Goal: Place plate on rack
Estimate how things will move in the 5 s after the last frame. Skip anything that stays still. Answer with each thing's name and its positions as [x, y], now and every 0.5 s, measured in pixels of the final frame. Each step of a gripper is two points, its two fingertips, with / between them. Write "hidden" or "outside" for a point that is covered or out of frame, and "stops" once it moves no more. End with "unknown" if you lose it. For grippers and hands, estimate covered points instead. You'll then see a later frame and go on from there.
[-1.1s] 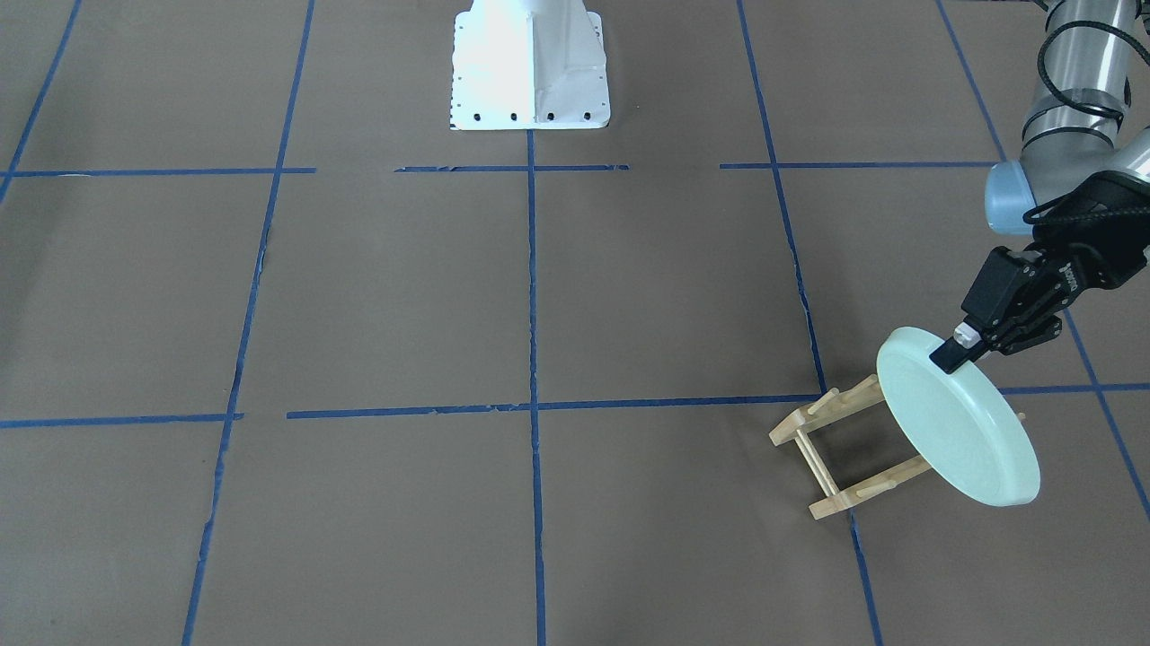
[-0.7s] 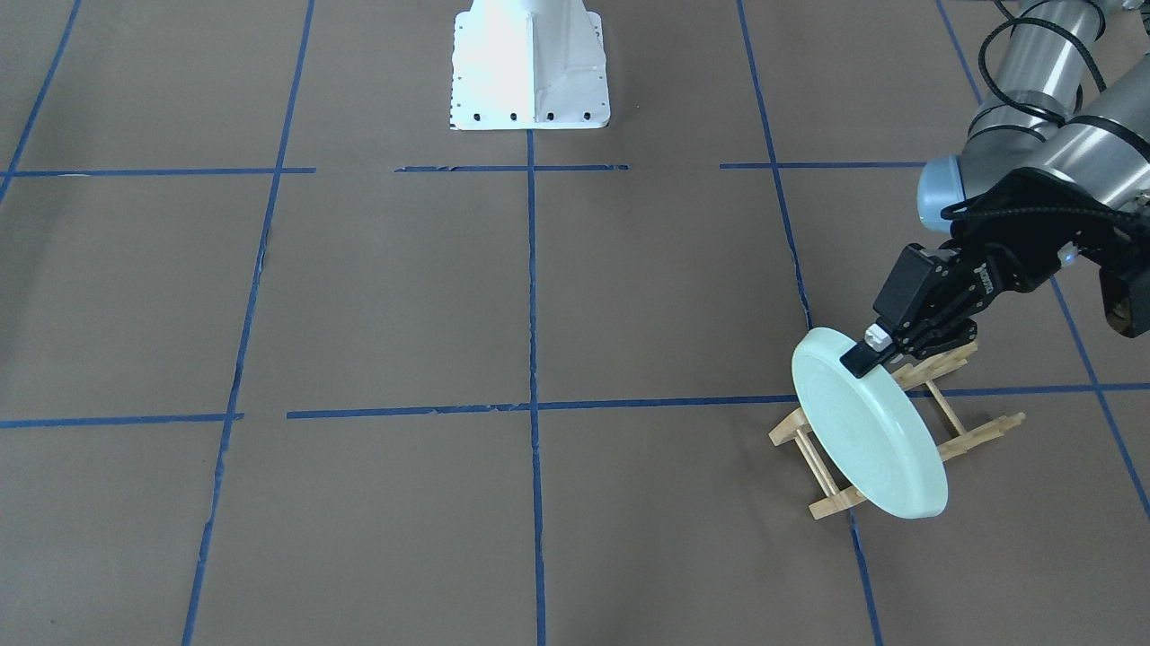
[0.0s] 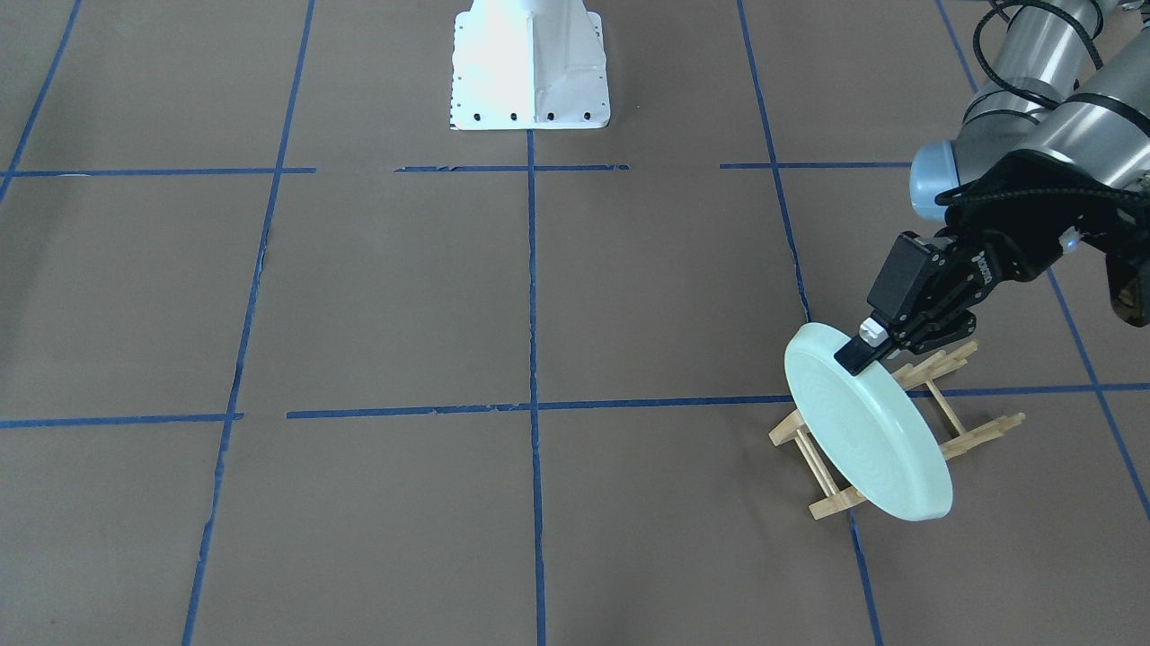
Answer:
light mint plate: [868, 422] [931, 422] [933, 417] [929, 413] [915, 416] [901, 420] [892, 426] [887, 428] stops
robot's left gripper: [845, 369]/[844, 368] [913, 375]/[912, 373] [919, 366]/[918, 365] [913, 374]/[911, 372] [873, 376]/[872, 375] [877, 389]/[876, 388] [876, 400]/[875, 399] [874, 405]/[873, 405] [878, 409]/[869, 405] [908, 404]/[876, 386] [998, 379]/[968, 354]

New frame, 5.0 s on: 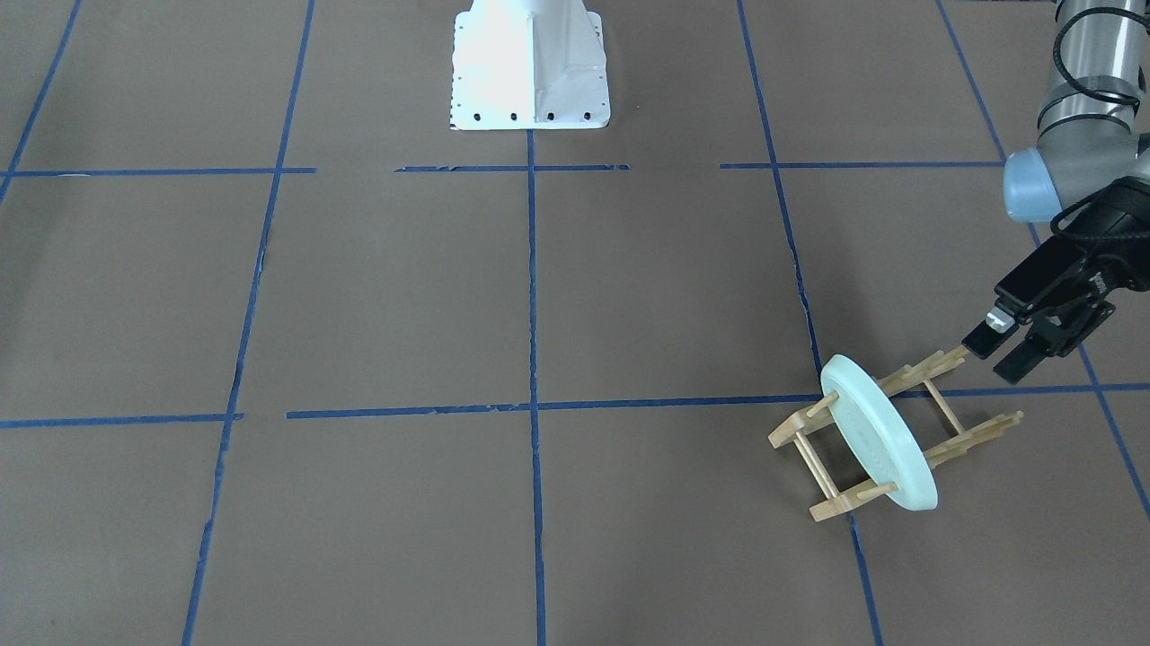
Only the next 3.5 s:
robot's left gripper: [1001, 378]/[971, 352] [1112, 347]/[1058, 324] outside outside outside outside outside outside

